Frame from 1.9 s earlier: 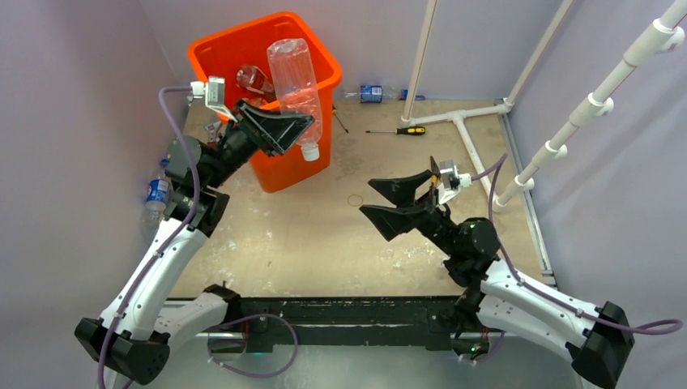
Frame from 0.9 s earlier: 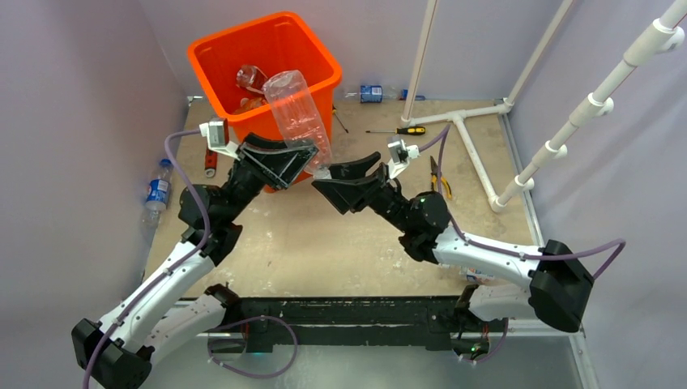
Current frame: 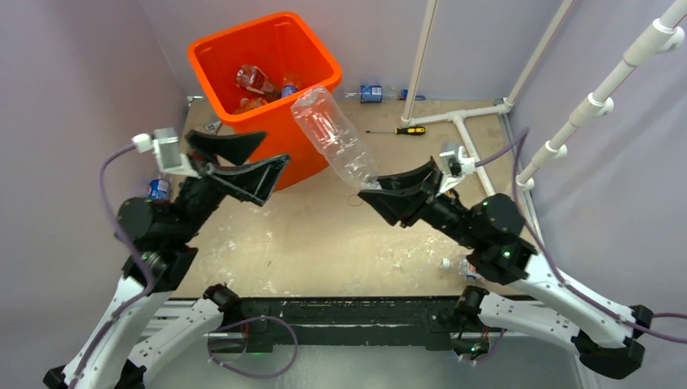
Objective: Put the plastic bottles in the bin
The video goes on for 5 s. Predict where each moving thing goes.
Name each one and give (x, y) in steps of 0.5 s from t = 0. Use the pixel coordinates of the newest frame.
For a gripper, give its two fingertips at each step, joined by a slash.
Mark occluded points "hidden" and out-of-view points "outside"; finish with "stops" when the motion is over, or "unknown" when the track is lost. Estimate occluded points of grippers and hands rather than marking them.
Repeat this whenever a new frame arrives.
clear unlabelled plastic bottle: (337, 142) (348, 174) (354, 187) (359, 194) (362, 200) (343, 173) (305, 121) (268, 69) (268, 66) (289, 87) (293, 87)
robot's left gripper: (267, 130)/(288, 152) (315, 128)/(333, 177) (373, 183)/(366, 227) (370, 174)/(362, 210) (372, 184)/(368, 205) (368, 171)/(372, 194) (302, 40)/(327, 51) (242, 26)/(263, 19) (257, 45)/(279, 39) (239, 49)/(274, 37) (201, 126)/(234, 113)
robot's right gripper: (361, 189)/(366, 179) (381, 207)/(389, 199) (387, 216)/(395, 208) (390, 226)/(397, 216) (388, 235)/(403, 213) (428, 227)/(444, 191) (397, 223)/(415, 194) (366, 238)/(381, 212) (367, 228)/(386, 207) (377, 216)/(399, 203) (386, 199)/(415, 200)

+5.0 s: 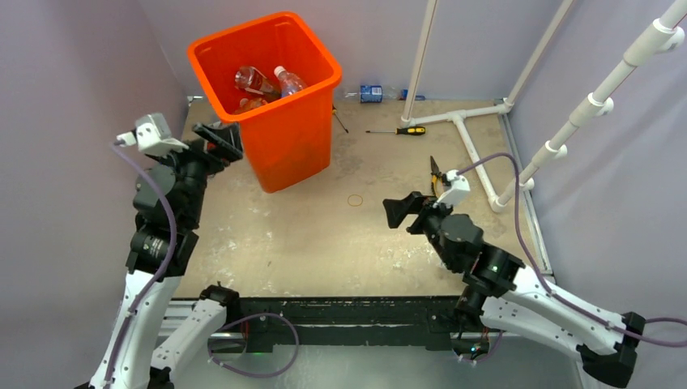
bottle with white, blue and orange label: hidden (479, 268) (479, 268) (479, 268) (479, 268) (480, 268) (480, 266) (468, 265) (427, 252) (420, 241) (431, 241)
robot's left gripper: (204, 135)/(237, 122) (255, 196)/(280, 188) (358, 248)/(377, 260) (417, 264)/(427, 269) (434, 264)/(447, 269) (439, 258)/(452, 262) (443, 261)/(450, 263) (434, 265)/(439, 267) (401, 245)/(402, 246) (385, 230)/(410, 252) (395, 235)/(413, 263)
robot's right gripper: (384, 200)/(414, 201) (405, 194)/(434, 205) (417, 166)/(444, 180) (434, 163)/(459, 172) (436, 169)/(462, 175) (436, 170)/(461, 176) (437, 173)/(463, 178) (437, 174)/(464, 179) (435, 177)/(462, 181) (433, 183)/(461, 186) (440, 185)/(467, 187)

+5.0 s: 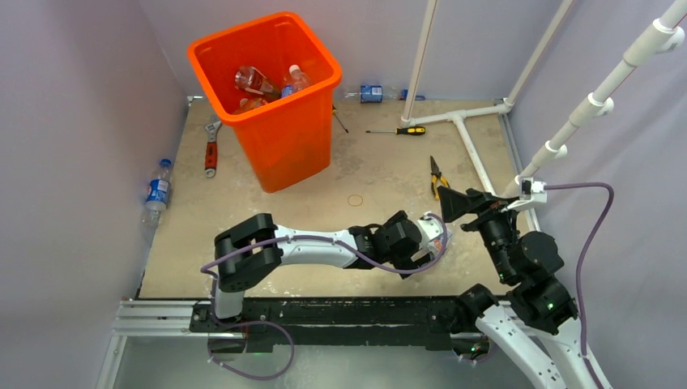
bottle with white, blue and orange label: (432, 241) (434, 236) (440, 233) (441, 229) (405, 224) (374, 224) (366, 248) (360, 250) (360, 250) (360, 250) (353, 253)
robot's left gripper: (396, 235)/(414, 263) (405, 232)/(426, 259) (426, 223)/(451, 245) (427, 229)/(447, 246) (394, 231)/(409, 245) (364, 224)/(377, 245) (357, 241)/(359, 267) (348, 241)/(345, 269) (352, 233)/(347, 262) (348, 235)/(343, 263) (342, 240)/(335, 268)
robot's right gripper: (440, 185)/(468, 187) (441, 186)/(468, 189) (448, 186)/(475, 189) (453, 187)/(479, 188) (461, 187)/(485, 187) (419, 192)/(445, 184) (398, 212)/(418, 187) (389, 245)/(394, 210) (369, 247)/(375, 215) (342, 262)/(349, 231) (335, 268)/(340, 239)

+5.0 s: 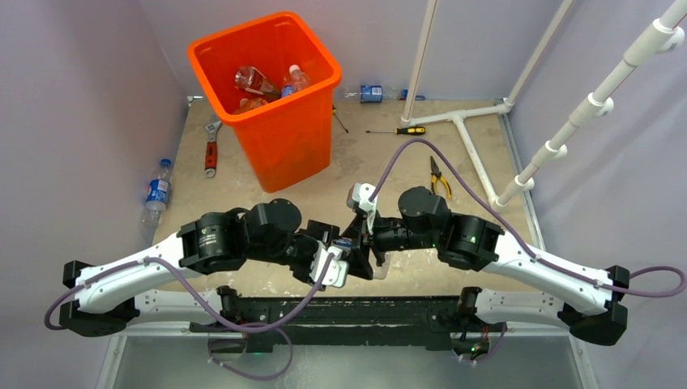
bottle with white, blue and orange label: (352, 254) (350, 253) (346, 246) (360, 144) (318, 43) (297, 38) (287, 62) (277, 87) stops
robot's left gripper: (341, 240)/(335, 268) (340, 239)/(334, 267) (335, 215)/(333, 263) (286, 190)/(308, 236) (313, 232)/(336, 252) (314, 256)/(337, 266) (312, 257)/(335, 266) (287, 243)/(317, 246) (238, 226)/(273, 217) (224, 198)/(262, 188) (188, 198)/(221, 178)
robot's right gripper: (335, 268)/(340, 239) (339, 273)/(346, 240) (345, 265)/(350, 240) (356, 174)/(373, 150) (294, 53)/(322, 40) (270, 36)/(294, 27) (258, 42)/(291, 30) (291, 69)/(326, 51) (355, 164)/(385, 153) (370, 196)/(397, 186) (372, 205)/(400, 198)

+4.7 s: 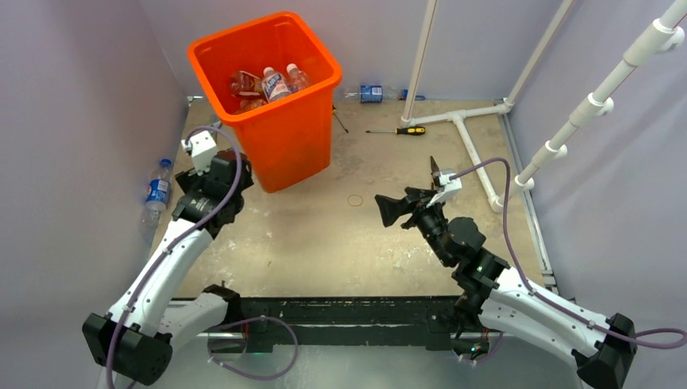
Pepsi bottle with blue cap: (157, 193) (157, 193) (157, 193) hidden hidden hidden (181, 190) (184, 184) (184, 141) (183, 98) (251, 94)
robot's left gripper: (201, 191)/(235, 175) (176, 208)/(202, 183) (172, 199)/(189, 170) (159, 179)/(179, 157) (151, 177)/(173, 157) (150, 189)/(172, 169) (170, 197)/(189, 180) (182, 193)/(193, 184) (156, 141)/(167, 129) (133, 84)/(147, 72) (239, 60)/(250, 60)
robot's right gripper: (376, 195)/(404, 188) (370, 209)/(396, 202) (369, 220)/(392, 211) (364, 229)/(386, 218) (364, 230)/(385, 219) (364, 230)/(385, 219) (365, 229)/(386, 217) (369, 228)/(390, 216) (369, 221)/(390, 209) (373, 211)/(396, 199) (367, 203)/(392, 191)

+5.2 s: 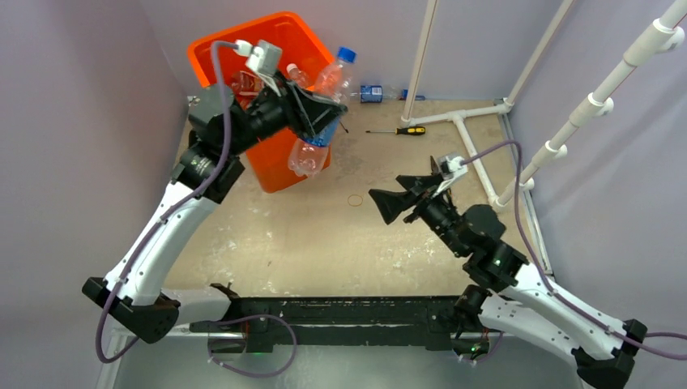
clear unlabelled plastic bottle: (301, 84) (301, 84) (301, 84) (301, 84) (301, 84) (301, 84) (298, 86) (296, 88) (293, 90) (288, 92) (261, 95)
bottle with white, blue and orange label: hidden (277, 88) (277, 88) (277, 88) (277, 88) (277, 88) (274, 90) (272, 92) (269, 94) (264, 96) (238, 103)
Pepsi bottle with blue cap: (322, 113) (317, 153) (315, 162) (312, 162) (320, 95) (271, 55) (263, 67) (257, 81) (251, 95) (243, 109) (222, 118)
orange bin: (269, 99) (269, 99) (269, 99) (269, 99) (269, 99) (269, 99) (267, 101) (265, 103) (262, 105) (258, 108) (236, 115)
clear bottle with red label: (249, 85) (249, 85) (249, 85) (249, 85) (249, 85) (249, 85) (246, 87) (244, 89) (241, 91) (236, 93) (210, 104)
robot's left gripper: (332, 97)/(342, 104) (329, 139)/(336, 153) (328, 152)/(333, 169) (324, 154)/(330, 172) (226, 113)/(263, 130) (199, 113)/(240, 98) (179, 96)/(219, 74) (182, 96)/(207, 76) (202, 85)/(206, 81) (186, 95)/(191, 92) (159, 111)/(186, 93)
robot's right gripper: (372, 189)/(398, 176) (413, 145)/(434, 122) (334, 135)/(358, 113) (326, 129)/(331, 123) (361, 62)/(370, 52) (285, 22)/(298, 16) (273, 35)/(312, 20) (356, 36)/(399, 25) (360, 61)/(401, 56) (394, 55)/(430, 64) (377, 75)/(407, 86)

